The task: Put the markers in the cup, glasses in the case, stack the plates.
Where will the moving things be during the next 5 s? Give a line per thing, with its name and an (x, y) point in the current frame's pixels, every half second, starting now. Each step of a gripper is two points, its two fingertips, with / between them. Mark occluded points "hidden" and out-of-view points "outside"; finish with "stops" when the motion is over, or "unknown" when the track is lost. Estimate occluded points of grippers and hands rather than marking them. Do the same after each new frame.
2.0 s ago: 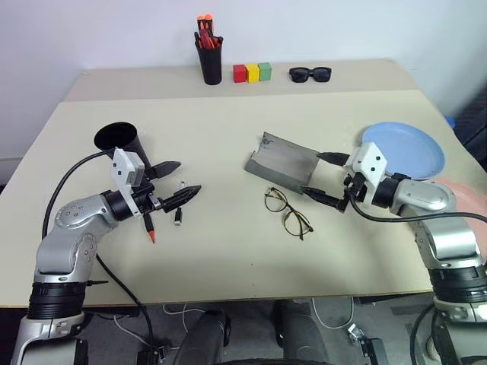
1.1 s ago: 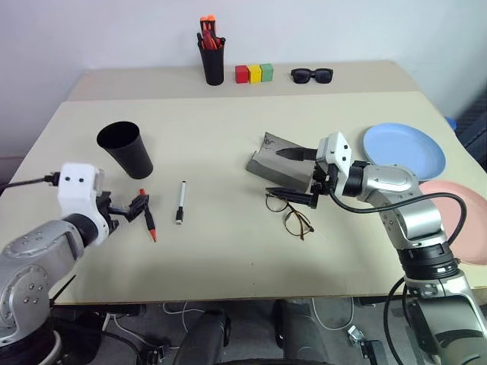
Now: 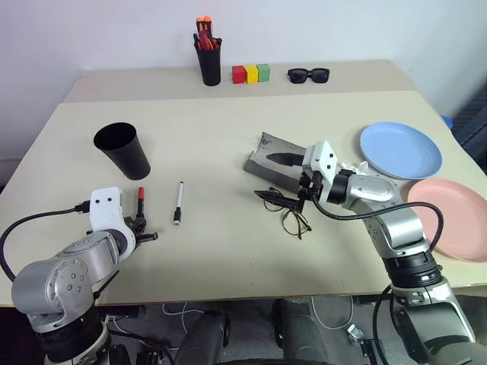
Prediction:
red and black marker: (141, 213) (165, 142) (64, 76) (97, 98) (128, 144) hidden (126, 142) (126, 142) hidden (126, 142) (126, 142)
white marker with black cap: (179, 203) (179, 203) (179, 203) (179, 203) (179, 203) (179, 203) (179, 203) (175, 202) (141, 75) (96, 103) hidden
left gripper: (144, 220)/(137, 220) (167, 153)/(161, 151) (74, 90)/(65, 90) (103, 109)/(95, 109) (126, 109)/(84, 107) (174, 151)/(135, 146) (194, 202)/(165, 199) (178, 200)/(172, 199) (144, 82)/(136, 82) (100, 106)/(94, 106) (127, 115)/(89, 116)
right gripper: (254, 192)/(266, 157) (253, 189)/(266, 153) (251, 186)/(264, 150) (250, 185)/(263, 149) (250, 182)/(263, 147) (252, 186)/(263, 151) (260, 205)/(268, 169) (258, 198)/(268, 162) (258, 197)/(268, 160) (256, 193)/(267, 158) (256, 192)/(268, 156)

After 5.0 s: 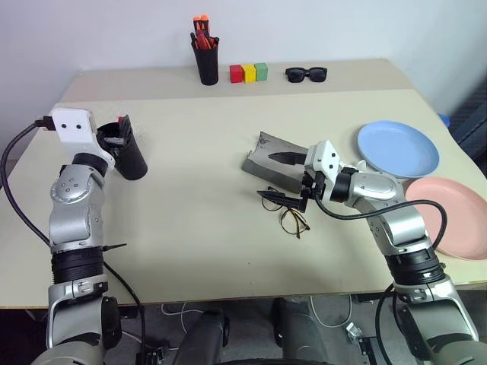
gray glasses case: (280, 163) (280, 163) (280, 163) (274, 164) (253, 164) (235, 179) (217, 193) stops
round-framed eyeglasses: (287, 212) (287, 212) (287, 212) (287, 212) (287, 212) (287, 212) (287, 212) (287, 212) (287, 212) (284, 212) (280, 183)
left gripper: (127, 115)/(89, 116) (234, 138)/(212, 113) (273, 170)/(262, 145) (269, 175)/(265, 167) (256, 190)/(255, 180) (238, 209)/(241, 189) (219, 228)/(227, 198) (211, 224)/(212, 193) (198, 229)/(191, 197) (203, 224)/(193, 191) (204, 224)/(193, 191)
right gripper: (256, 192)/(268, 156) (259, 189)/(271, 154) (264, 186)/(280, 153) (264, 184)/(281, 152) (264, 186)/(281, 153) (263, 190)/(280, 158) (263, 193)/(280, 162) (273, 198)/(288, 175) (285, 203)/(295, 191) (285, 206)/(290, 201) (281, 179)/(285, 175)

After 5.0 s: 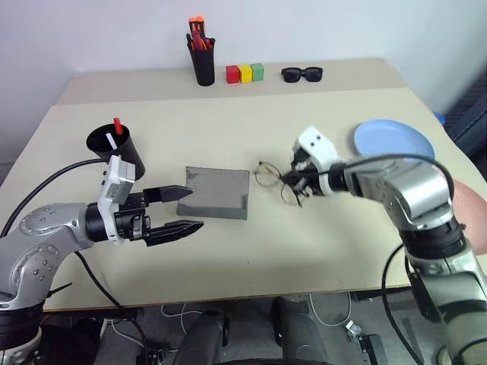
gray glasses case: (217, 193) (217, 193) (217, 193) (217, 193) (217, 193) (212, 201) (211, 214) stops
round-framed eyeglasses: (280, 183) (204, 170) (218, 195) (217, 198) (216, 199) (216, 199) hidden hidden hidden hidden hidden
pink plate: (447, 215) (447, 215) (447, 215) (447, 215) (447, 215) (447, 214) (444, 212) (447, 215) (447, 215) (447, 215) (435, 183)
left gripper: (204, 224)/(193, 191) (197, 222)/(184, 191) (196, 222)/(183, 190) (198, 162)/(189, 149) (208, 140)/(205, 137) (212, 176)/(208, 172) (214, 190)/(207, 182) (225, 166)/(208, 141) (229, 182)/(217, 156) (227, 187)/(217, 160) (226, 185)/(215, 157)
right gripper: (281, 179)/(285, 175) (207, 167)/(212, 163) (220, 195)/(224, 190) (216, 165)/(232, 148) (222, 157)/(244, 137) (225, 154)/(249, 135) (241, 152)/(265, 134) (305, 155)/(331, 138) (360, 177)/(389, 164) (384, 214)/(404, 196) (388, 194)/(396, 184)

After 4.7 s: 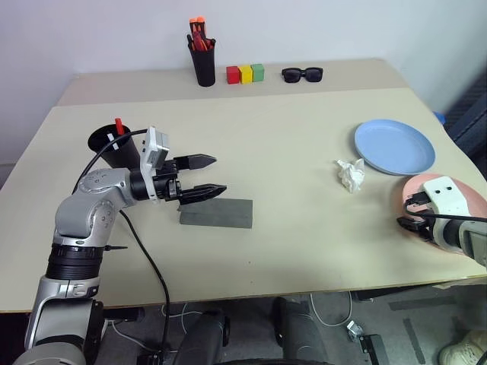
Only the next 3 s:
pink plate: (447, 215) (426, 161) (404, 133) (391, 139) stops
crumpled white tissue: (352, 174) (352, 174) (352, 174) (352, 174) (352, 173) hidden (394, 141)
left gripper: (227, 187)/(217, 159) (226, 184)/(213, 157) (224, 182)/(209, 155) (223, 180)/(207, 153) (222, 180)/(206, 153) (216, 186)/(198, 160) (207, 199)/(189, 170)
right gripper: (396, 220)/(406, 209) (383, 177)/(389, 167) (365, 144)/(375, 133) (347, 154)/(365, 140) (344, 176)/(354, 165) (327, 150)/(346, 132) (301, 152)/(319, 125)

